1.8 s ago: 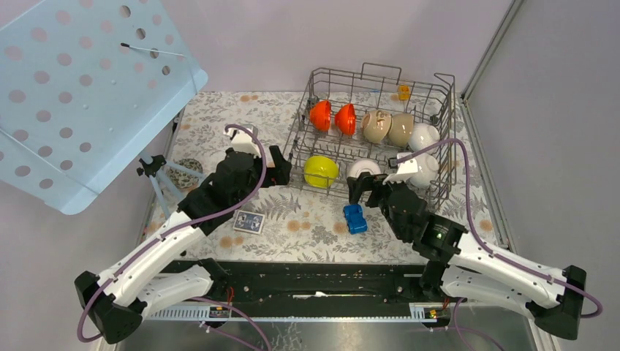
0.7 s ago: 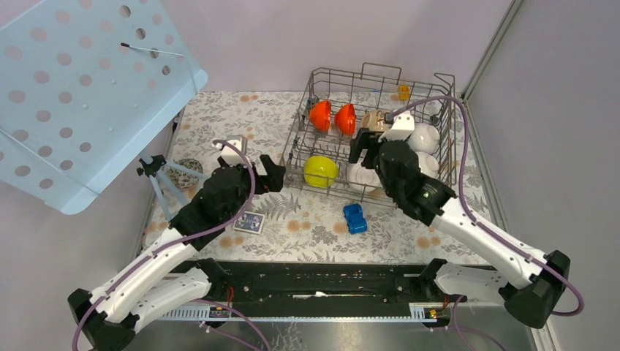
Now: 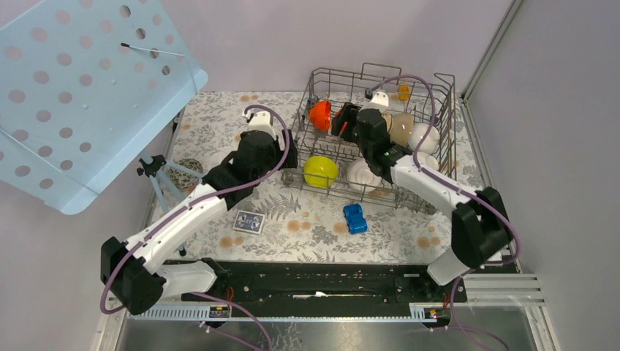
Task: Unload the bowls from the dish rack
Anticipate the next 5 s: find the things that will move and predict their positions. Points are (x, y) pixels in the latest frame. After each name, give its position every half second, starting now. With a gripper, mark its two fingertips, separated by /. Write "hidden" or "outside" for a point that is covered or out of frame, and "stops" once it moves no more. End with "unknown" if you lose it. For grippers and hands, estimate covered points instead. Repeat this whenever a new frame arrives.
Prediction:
robot's left gripper: (270, 151)/(296, 150) (264, 159)/(288, 155) (265, 159)/(288, 155) (265, 162)/(289, 158) stops
robot's right gripper: (334, 119)/(352, 123) (327, 110)/(341, 114) (318, 104)/(328, 108) (317, 109)/(327, 113) (317, 111)/(325, 114) (319, 108)/(325, 111) (319, 109)/(321, 110) (321, 108)/(322, 109) (323, 107)/(324, 108) stops

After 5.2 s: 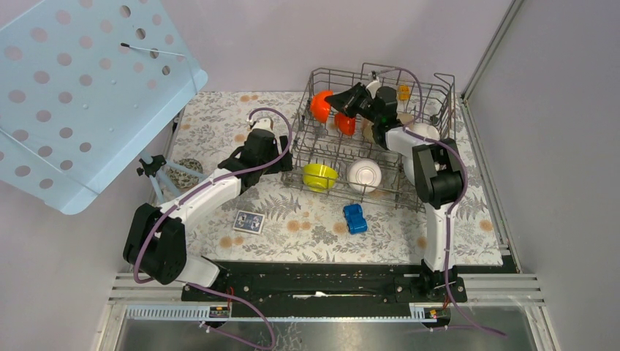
orange bowl: (322, 106) (325, 94) (327, 119) (326, 168) (325, 196) (323, 213) (322, 229) (322, 236) (321, 239) stops
robot's left gripper: (269, 164)/(291, 161) (269, 164)/(291, 161) (266, 161)/(292, 158) (264, 168)/(289, 161) (255, 188)/(280, 182) (269, 191)/(292, 190) (285, 209)/(307, 217) (292, 227)/(311, 237) (295, 230)/(309, 238) (300, 232)/(308, 236) (306, 236)/(306, 236)
robot's right gripper: (326, 98)/(327, 99) (327, 86)/(328, 86) (342, 103)/(342, 103) (321, 177)/(322, 176) (316, 216)/(317, 214) (319, 238)/(320, 236) (317, 253)/(317, 251) (319, 261)/(319, 259) (319, 263)/(319, 261) stops

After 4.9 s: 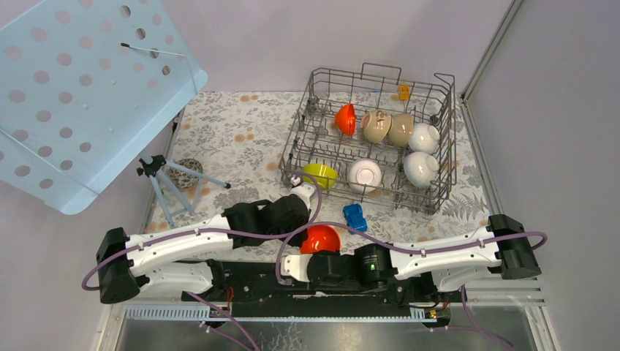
orange bowl: (321, 241) (316, 239) (307, 229) (300, 228) (302, 228) (303, 232) (305, 235) (306, 236) (303, 232) (297, 176) (281, 130)
robot's left gripper: (305, 235)/(307, 236) (301, 234)/(301, 234) (292, 226)/(292, 226) (283, 230)/(283, 230) (283, 230)/(283, 230) (280, 232)/(287, 230) (276, 230)/(289, 229) (287, 232)/(292, 232) (288, 232)/(288, 232) (283, 182)/(283, 182) (265, 128)/(265, 128)
robot's right gripper: (316, 264)/(316, 263) (308, 278)/(316, 247) (300, 238)/(327, 223) (315, 219)/(331, 216) (315, 223)/(322, 221) (319, 224)/(319, 224) (323, 227)/(323, 227) (323, 228)/(324, 227) (314, 231)/(332, 226) (316, 231)/(339, 219) (318, 253)/(337, 238)

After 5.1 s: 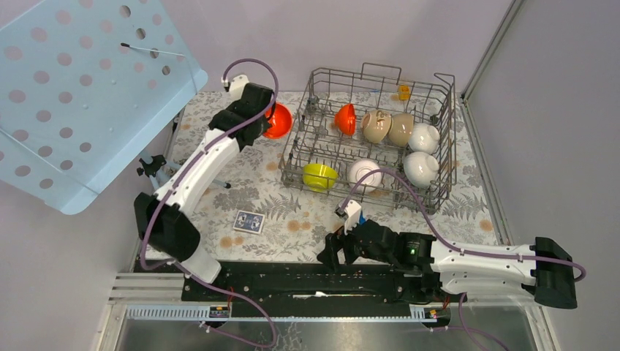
orange bowl: (275, 120) (263, 121) (259, 123) (255, 122) stops
robot's left gripper: (257, 126)/(257, 126) (250, 130)/(250, 130) (249, 133)/(249, 133) (244, 132)/(244, 132) (244, 133)/(247, 126) (247, 131)/(258, 113) (264, 129)/(278, 108) (279, 154)/(296, 138) (277, 162)/(300, 159) (262, 161)/(289, 159) (261, 164)/(286, 163)
robot's right gripper: (317, 257)/(335, 241) (315, 264)/(330, 249) (317, 264)/(332, 249) (319, 265)/(334, 249) (322, 265)/(338, 248) (325, 263)/(341, 246) (322, 259)/(339, 242) (325, 232)/(346, 216) (337, 148)/(367, 145) (342, 113)/(363, 116) (343, 104)/(359, 108)

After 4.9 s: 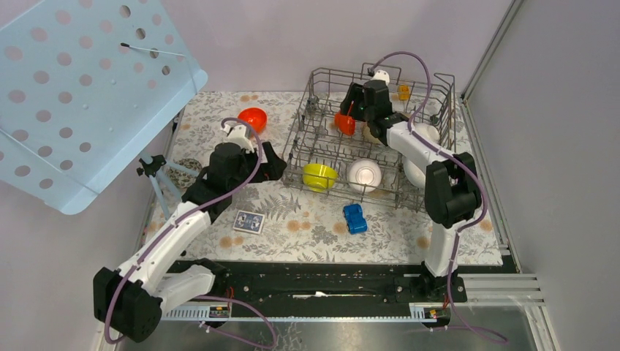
orange bowl: (346, 119) (346, 119) (346, 119) (345, 120) (346, 118) (346, 106) (341, 109) (332, 116) (331, 137) (346, 184) (332, 212)
robot's right gripper: (342, 105)/(358, 109) (339, 106)/(351, 110) (341, 111)/(344, 113) (341, 112)/(343, 113) (347, 109)/(348, 110) (348, 96)/(348, 96) (352, 91)/(352, 91) (344, 83)/(344, 84) (328, 147)/(329, 146) (340, 198)/(341, 197) (322, 228)/(323, 226)

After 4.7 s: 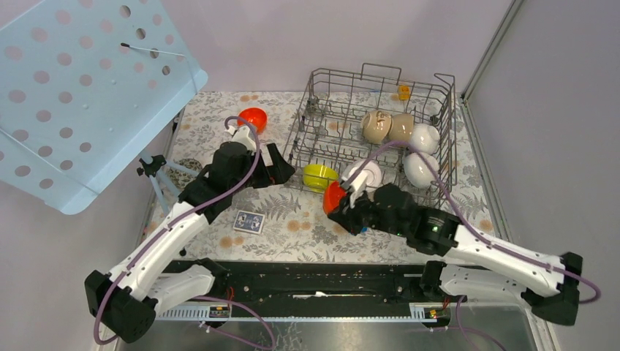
orange bowl: (335, 200) (328, 222) (329, 246) (329, 255) (329, 261) (329, 261) (328, 259) (324, 254) (321, 249) (310, 237) (306, 235)
robot's left gripper: (270, 173)/(294, 169) (271, 182)/(294, 183) (284, 210)/(308, 222) (299, 230)/(320, 248) (304, 241)/(318, 256) (307, 245)/(316, 254) (315, 251)/(316, 252) (313, 255)/(314, 255) (306, 241)/(306, 241) (294, 236)/(294, 236) (289, 240)/(290, 240)
robot's right gripper: (328, 214)/(330, 212) (318, 242)/(319, 240) (325, 265)/(325, 262) (326, 277)/(326, 274) (327, 280)/(327, 278) (327, 281)/(327, 279) (326, 282)/(326, 279) (321, 295)/(322, 265) (308, 275)/(328, 245) (318, 238)/(337, 229) (323, 230)/(334, 227)

